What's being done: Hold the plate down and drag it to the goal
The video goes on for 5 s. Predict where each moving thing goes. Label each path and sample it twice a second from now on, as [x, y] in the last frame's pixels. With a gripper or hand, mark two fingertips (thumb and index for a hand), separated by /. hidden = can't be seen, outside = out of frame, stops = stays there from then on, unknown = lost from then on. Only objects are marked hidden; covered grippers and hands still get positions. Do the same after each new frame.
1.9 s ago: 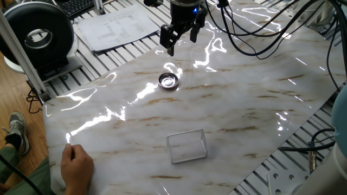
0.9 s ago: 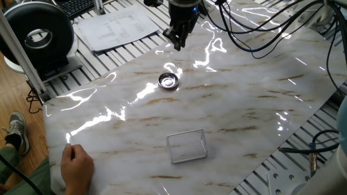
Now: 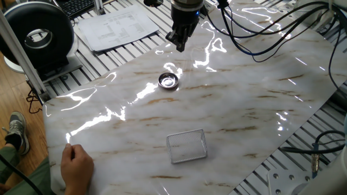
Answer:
rectangular wire mesh basket: [187, 146] [187, 146] [187, 146] [187, 146] [187, 146] [187, 146] [187, 146] [187, 146] [185, 146] [169, 143] [146, 134]
human hand: [68, 144]/[75, 146] [68, 144]/[75, 146] [68, 144]/[75, 146] [68, 144]/[75, 146] [68, 144]/[75, 146] [68, 144]/[75, 145] [123, 143]/[136, 140] [152, 145]/[181, 137] [163, 146]/[202, 134] [146, 142]/[185, 136] [125, 129]/[160, 128]
gripper: [180, 51]/[180, 51] [178, 52]/[179, 51] [176, 51]/[177, 51] [177, 53]/[177, 53] [174, 52]/[175, 51] [163, 53]/[164, 53] [165, 56]/[165, 56] [166, 57]/[166, 56] [163, 62]/[163, 62] [161, 69]/[162, 69] [166, 71]/[166, 71]

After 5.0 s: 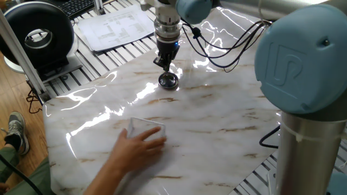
small round metal dish: [168, 81] [165, 84] [163, 85] [160, 87] [157, 90] [153, 93] [147, 96] [143, 101] [139, 106] [136, 109] [136, 110]
rectangular wire mesh basket: [146, 134] [143, 132] [141, 129] [139, 123] [138, 117] [138, 111] stops
human hand: [125, 129]/[160, 128] [121, 128]/[156, 129] [119, 126]/[153, 127] [118, 121]/[151, 121] [117, 114]/[149, 115] [117, 107]/[148, 109] stops
gripper: [165, 71]/[166, 71] [170, 74]/[170, 74] [170, 80]/[170, 80] [169, 83]/[169, 83] [167, 83]/[167, 83] [162, 85]/[163, 85] [157, 89]/[157, 88] [152, 94]/[152, 94] [148, 102]/[148, 101] [150, 104]/[151, 104] [164, 85]/[164, 85]

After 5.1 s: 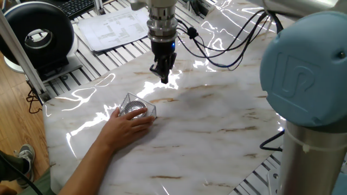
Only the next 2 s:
human hand: [118, 108]/[146, 109] [132, 111]/[149, 112] [124, 108]/[133, 110] [91, 113]/[99, 115] [72, 116]/[79, 119]
gripper: [164, 84]/[164, 84] [171, 71]/[171, 71] [176, 52]/[177, 52] [170, 48]/[170, 48] [169, 51]/[169, 51]

